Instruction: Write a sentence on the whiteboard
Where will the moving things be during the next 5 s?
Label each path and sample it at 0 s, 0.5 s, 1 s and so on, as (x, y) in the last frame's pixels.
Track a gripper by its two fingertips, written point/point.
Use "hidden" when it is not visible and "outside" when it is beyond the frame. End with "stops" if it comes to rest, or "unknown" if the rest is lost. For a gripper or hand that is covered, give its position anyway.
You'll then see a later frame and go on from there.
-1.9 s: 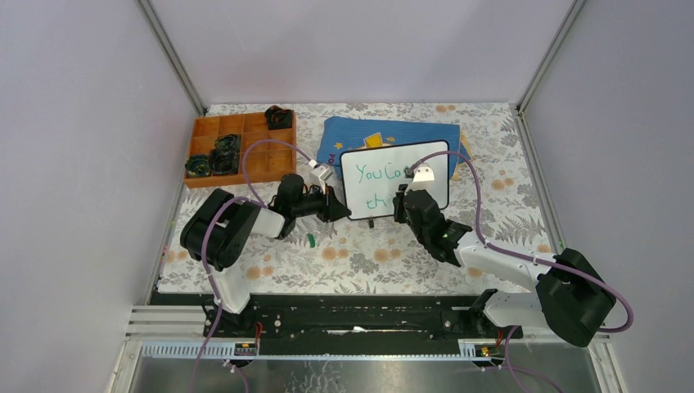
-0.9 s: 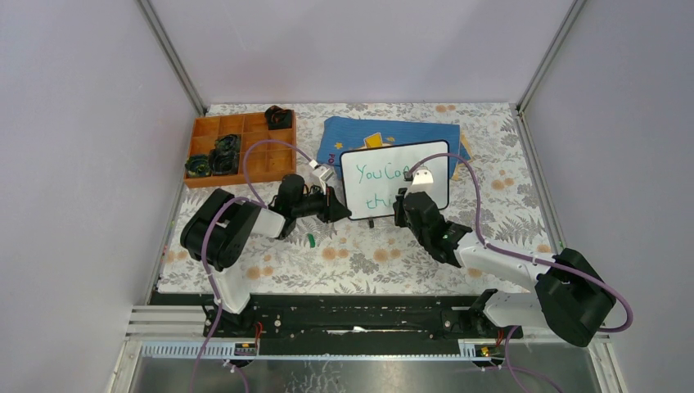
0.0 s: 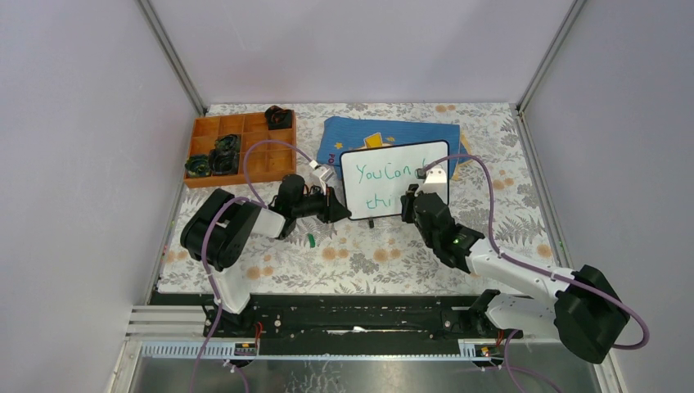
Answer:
white marker pen: (409, 202) (408, 202) (408, 202) (406, 203) (405, 203) (405, 204) (405, 205) (404, 205) (401, 204) (407, 207) (421, 212)
robot's right gripper: (404, 197)/(406, 197) (404, 198)/(407, 198) (404, 199)/(407, 199) (402, 199)/(405, 199) (400, 203)/(403, 203) (405, 205)/(408, 205) (403, 206)/(405, 206) (399, 207)/(401, 207) (396, 205)/(399, 204) (398, 204)/(400, 204) (414, 206)/(417, 206)

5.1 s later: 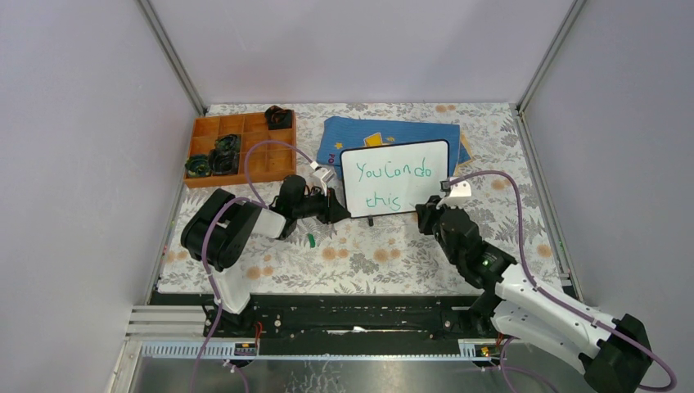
robot's left gripper: (349, 211)/(351, 212) (349, 211)/(351, 212) (349, 211)/(351, 212) (349, 211)/(351, 212) (350, 212)/(352, 212) (350, 212)/(352, 212) (350, 212)/(352, 213) (351, 212)/(352, 213) (350, 212)/(352, 214) (341, 205)/(351, 211) (301, 191)/(325, 194)
robot's right gripper: (418, 205)/(421, 205) (418, 202)/(421, 202) (416, 202)/(419, 202) (413, 205)/(415, 205) (415, 207)/(417, 207) (413, 207)/(416, 207) (413, 208)/(416, 208) (413, 208)/(416, 208) (416, 209)/(419, 209) (424, 221)/(427, 221) (427, 219)/(430, 218)

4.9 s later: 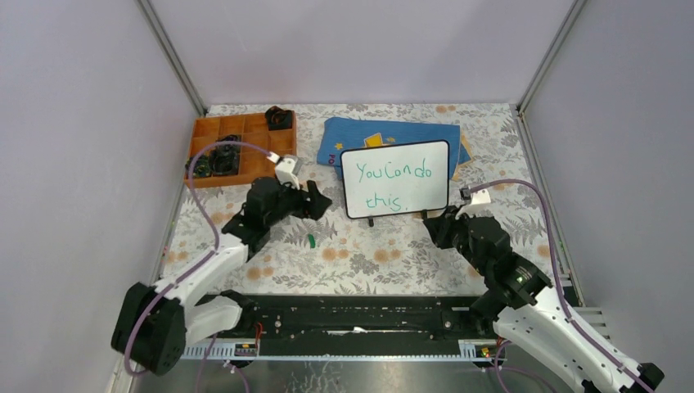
white marker pen: (435, 225) (421, 206) (415, 204) (422, 213) (427, 213) stops
robot's left gripper: (312, 194)/(332, 200) (272, 197)/(294, 185) (281, 226)/(304, 215) (298, 237)/(317, 231) (306, 238)/(320, 233) (306, 240)/(317, 236) stops
robot's right gripper: (426, 219)/(428, 219) (414, 203)/(416, 203) (409, 200)/(412, 200) (415, 211)/(418, 210) (421, 212)/(424, 212) stops

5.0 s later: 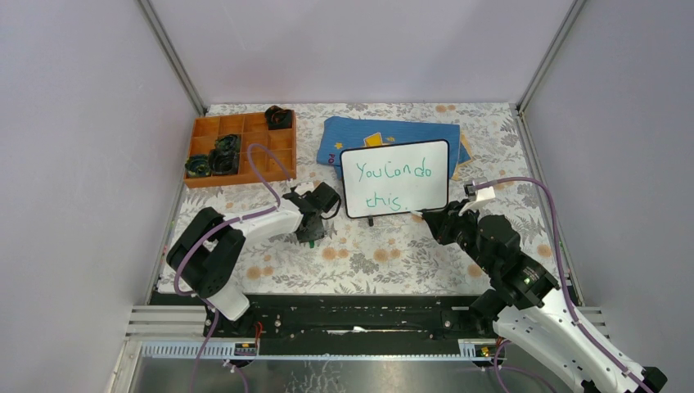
white marker pen: (430, 214) (430, 214) (429, 213) (381, 188) (359, 178) (355, 186) (348, 200) (340, 209) (324, 214) (324, 210) (325, 205)
green marker cap: (311, 241) (311, 241) (311, 225) (306, 187) (292, 164) (286, 162) stops
robot's left gripper: (310, 240)/(315, 238) (311, 240)/(313, 239) (310, 222)/(313, 222) (304, 177)/(305, 176) (292, 159)/(293, 159) (284, 153)/(285, 152) (289, 166)/(288, 166) (292, 166)/(292, 166) (291, 161)/(290, 161) stops
robot's right gripper: (425, 213)/(427, 212) (425, 213)/(427, 212) (424, 213)/(426, 212) (394, 176)/(397, 175) (345, 181)/(348, 179) (357, 178)/(361, 176) (343, 200)/(346, 197) (335, 210)/(338, 206) (317, 213)/(320, 209) (318, 209)/(322, 206) (319, 203)/(322, 200)

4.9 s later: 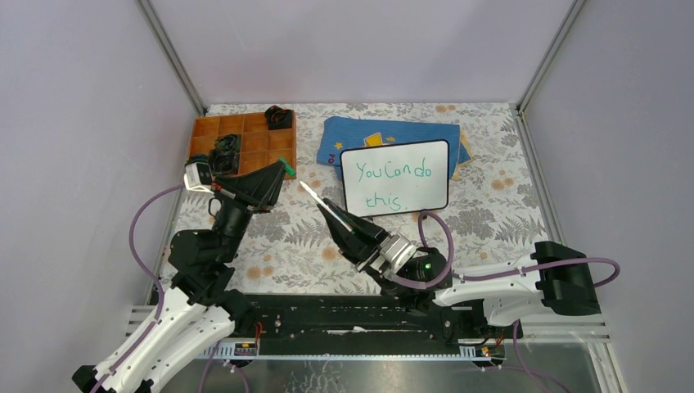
white marker pen: (325, 205) (322, 204) (322, 202) (320, 203) (319, 203) (319, 203) (319, 203) (318, 203) (316, 202) (313, 200) (310, 194)
robot's right gripper: (319, 203)/(323, 200) (316, 202)/(319, 199) (316, 200)/(319, 196) (315, 200)/(318, 197) (314, 201)/(317, 198) (313, 202)/(317, 198) (313, 201)/(317, 198) (312, 201)/(316, 197) (311, 201)/(314, 198) (308, 197)/(312, 194) (301, 189)/(305, 186)

